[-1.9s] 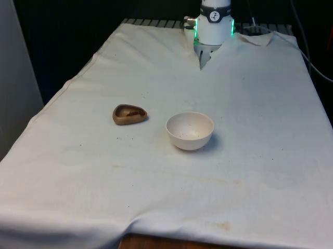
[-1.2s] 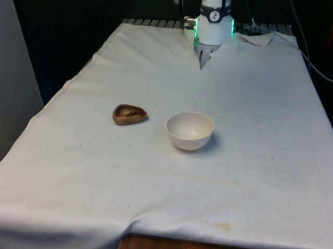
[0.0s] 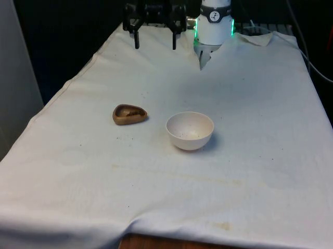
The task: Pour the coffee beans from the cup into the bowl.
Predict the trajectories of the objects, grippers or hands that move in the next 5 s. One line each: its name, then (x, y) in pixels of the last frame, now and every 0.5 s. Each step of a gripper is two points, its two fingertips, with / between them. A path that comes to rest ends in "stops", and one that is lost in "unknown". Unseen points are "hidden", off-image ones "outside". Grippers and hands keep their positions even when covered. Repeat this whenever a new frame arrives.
black robot gripper: (137, 48)/(174, 49) (122, 63)/(158, 64) (112, 74)/(146, 76) (106, 83)/(140, 86) (104, 90)/(137, 93) (99, 94)/(132, 97) (93, 99)/(126, 101) (90, 105)/(123, 105) (91, 108)/(123, 107) (90, 113)/(121, 110) (89, 114)/(120, 112)

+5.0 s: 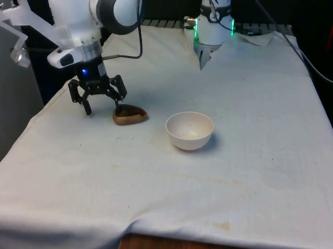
brown wooden cup: (129, 115) (129, 115) (128, 115) (125, 115) (122, 115) (121, 114) (124, 109) (126, 102) (128, 97) (129, 91) (133, 87)
coffee beans: (133, 114) (133, 114) (132, 114) (129, 114) (126, 114) (125, 112) (128, 107) (130, 102) (132, 97) (133, 91) (137, 87)
black robot gripper: (89, 114)/(120, 112) (90, 115)/(120, 112) (92, 116)/(119, 113) (96, 117)/(116, 114) (101, 117)/(112, 115) (104, 116)/(111, 114) (106, 111)/(114, 109) (108, 105)/(116, 103) (109, 99)/(117, 98) (110, 92)/(118, 91) (113, 87)/(121, 86)

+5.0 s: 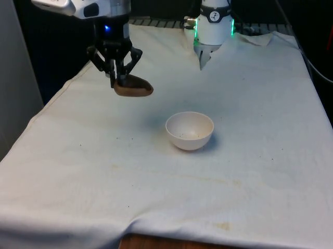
brown wooden cup: (133, 87) (138, 87) (143, 80) (148, 78) (155, 77) (160, 77) (164, 76) (168, 76) (170, 78) (170, 77) (171, 73)
coffee beans: (137, 87) (143, 88) (147, 81) (153, 79) (159, 78) (164, 78) (168, 77) (172, 77) (174, 78) (175, 78) (176, 74)
black robot gripper: (113, 87)/(121, 86) (119, 88)/(127, 87) (122, 80)/(132, 79) (127, 76)/(137, 76) (133, 74)/(144, 74) (139, 73)/(150, 73) (144, 70)/(155, 71) (149, 67)/(159, 68) (152, 66)/(162, 69) (153, 64)/(163, 68) (156, 58)/(164, 62)

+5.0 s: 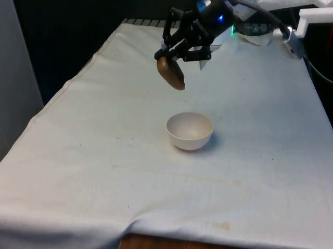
brown wooden cup: (171, 73) (172, 68) (174, 63) (177, 66) (180, 72) (184, 73) (184, 71) (187, 66) (192, 60) (195, 58) (198, 56)
coffee beans: (176, 74) (178, 72) (181, 70) (183, 74) (185, 80) (195, 107) (190, 125) (187, 135) stops
black robot gripper: (156, 58)/(164, 62) (159, 51)/(166, 56) (163, 44)/(168, 50) (168, 45)/(171, 51) (172, 50)/(175, 57) (178, 50)/(180, 57) (180, 49)/(181, 56) (184, 44)/(184, 52) (191, 38)/(191, 46) (198, 36)/(196, 44) (202, 33)/(200, 42)

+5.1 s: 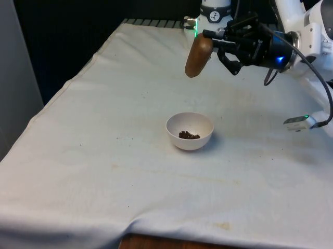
brown wooden cup: (199, 56) (198, 55) (198, 55) (197, 56) (197, 49) (192, 45) (185, 48) (180, 49) (182, 44) (181, 46) (176, 52)
black robot gripper: (203, 33)/(200, 42) (202, 32)/(200, 42) (202, 32)/(199, 42) (200, 33)/(198, 42) (199, 24)/(198, 34) (193, 19)/(193, 29) (184, 22)/(185, 32) (179, 23)/(180, 33) (179, 21)/(181, 30) (177, 24)/(180, 32) (170, 31)/(174, 39)

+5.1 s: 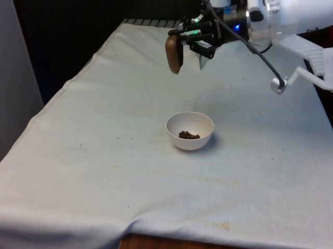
brown wooden cup: (174, 54) (169, 60) (159, 67) (151, 78) (149, 87) (150, 93) (152, 98) (154, 99) (156, 98) (158, 99) (159, 100)
black robot gripper: (169, 33)/(173, 40) (162, 42)/(166, 48) (151, 50)/(156, 56) (142, 62)/(148, 68) (138, 73)/(145, 77) (138, 80)/(145, 84) (139, 86)/(147, 89) (140, 88)/(148, 91) (142, 88)/(150, 90) (143, 90)/(152, 92) (144, 92)/(153, 93)

